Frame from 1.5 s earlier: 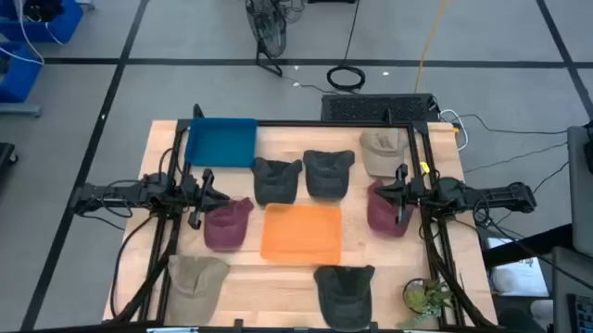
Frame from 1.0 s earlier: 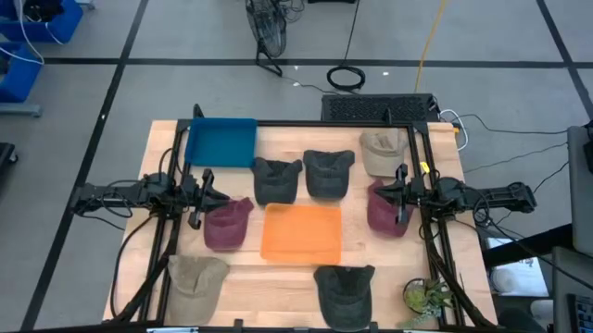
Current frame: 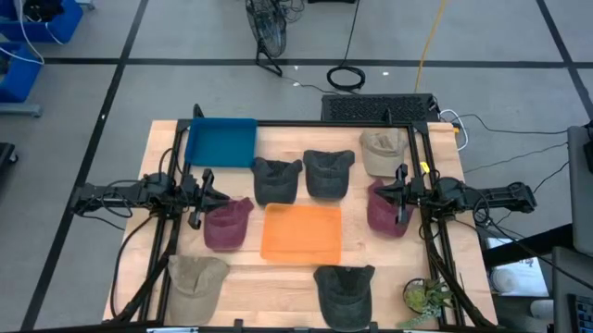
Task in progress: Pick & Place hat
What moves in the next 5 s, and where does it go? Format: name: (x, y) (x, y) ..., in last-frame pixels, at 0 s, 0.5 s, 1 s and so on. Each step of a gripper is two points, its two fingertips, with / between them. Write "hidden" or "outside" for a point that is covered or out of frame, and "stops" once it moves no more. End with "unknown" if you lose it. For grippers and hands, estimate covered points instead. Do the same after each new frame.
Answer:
robot's left gripper: (231, 200)/(230, 203) (231, 200)/(230, 203) (231, 200)/(230, 203) (231, 200)/(230, 204) (231, 200)/(230, 203) (231, 198)/(230, 202) (229, 193)/(228, 197) (220, 173)/(219, 177) (230, 171)/(231, 175) (234, 183)/(235, 192) (220, 207)/(220, 222)
robot's right gripper: (373, 190)/(373, 190) (373, 190)/(373, 190) (373, 190)/(373, 190) (373, 190)/(373, 190) (373, 190)/(373, 190) (373, 190)/(373, 190) (375, 188)/(375, 188) (393, 175)/(393, 175) (364, 174)/(364, 174) (346, 175)/(347, 171) (345, 199)/(346, 193)

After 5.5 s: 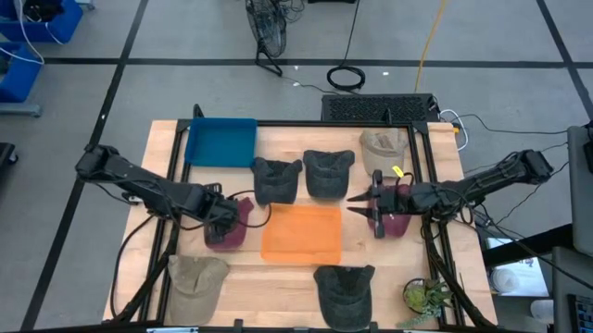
maroon baseball cap: (226, 222) (226, 222) (226, 222) (226, 222) (225, 224) (226, 226) (235, 222) (245, 219) (258, 216) (280, 219) (291, 225)
robot's left gripper: (221, 209)/(222, 223) (225, 213)/(226, 226) (222, 212)/(224, 224) (223, 216)/(223, 221) (222, 225)/(222, 226) (222, 223)/(222, 224) (228, 219)/(228, 221) (237, 216)/(237, 216) (253, 213)/(253, 214) (277, 220)/(277, 220) (293, 221)/(293, 221)

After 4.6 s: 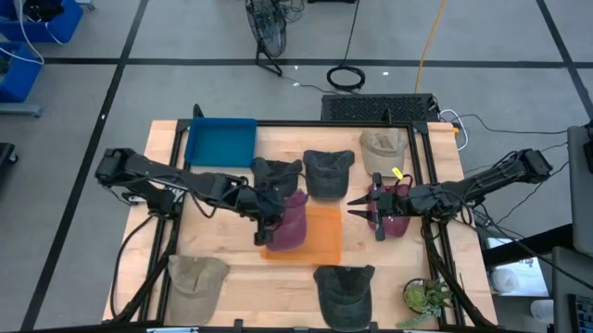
maroon baseball cap: (284, 220) (293, 227) (301, 232) stops
robot's left gripper: (282, 220)/(282, 221) (293, 223)/(293, 223) (298, 228)/(298, 229) (299, 224)/(299, 226) (299, 222)/(298, 229) (293, 206)/(292, 216) (270, 184)/(271, 194) (258, 186)/(257, 196) (257, 187)/(256, 197) (258, 187)/(257, 197) (267, 190)/(268, 199)

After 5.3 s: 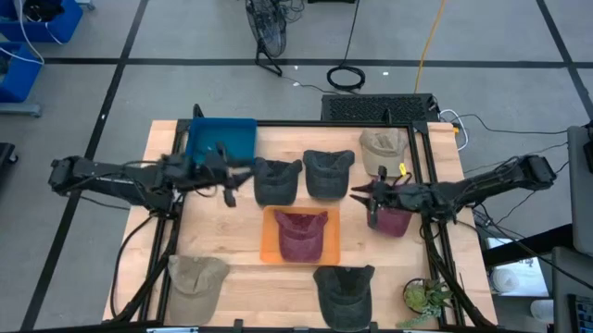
maroon baseball cap: (390, 208) (390, 208) (390, 208) (390, 208) (390, 208) (385, 207) (375, 206) (365, 204) (339, 216) (314, 230) (302, 231)
robot's left gripper: (256, 160)/(258, 169) (241, 160)/(242, 170) stops
robot's right gripper: (349, 192)/(350, 188) (381, 196)/(383, 190) (392, 206)/(395, 198) (392, 206)/(395, 199) (387, 211)/(390, 204) (387, 209)/(388, 206) (386, 211)/(386, 211) (369, 204)/(369, 204) (342, 214)/(342, 214) (317, 228)/(317, 228) (309, 233)/(309, 233)

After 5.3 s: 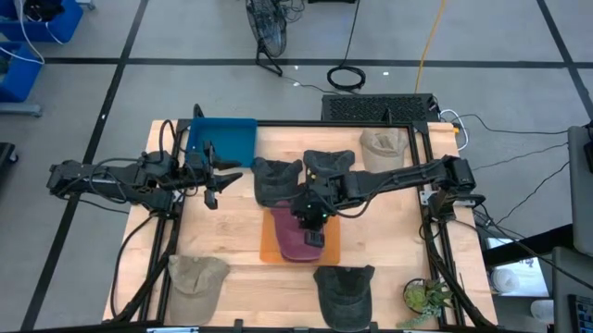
robot's right gripper: (300, 227)/(300, 227) (307, 234)/(307, 233) (303, 235)/(302, 233) (293, 233)/(292, 225) (299, 227)/(299, 218) (300, 248)/(299, 242) (297, 236)/(297, 231) (294, 240)/(293, 235) (299, 238)/(298, 233) (285, 243)/(285, 238) (290, 240)/(290, 236)

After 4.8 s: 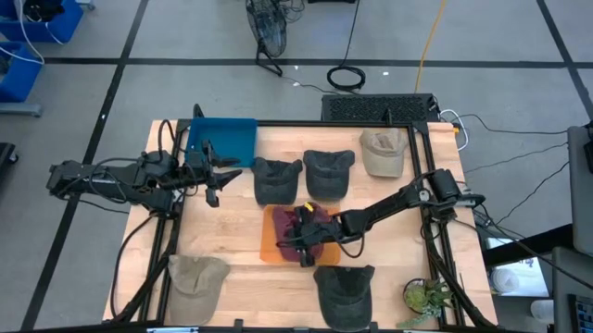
robot's right gripper: (285, 242)/(285, 237) (288, 239)/(288, 234) (301, 233)/(300, 229) (312, 215)/(312, 211) (309, 238)/(308, 233) (297, 249)/(297, 244) (297, 244)/(296, 240) (296, 240)/(296, 236) (316, 237)/(316, 231) (328, 225)/(330, 216) (329, 226)/(330, 218)

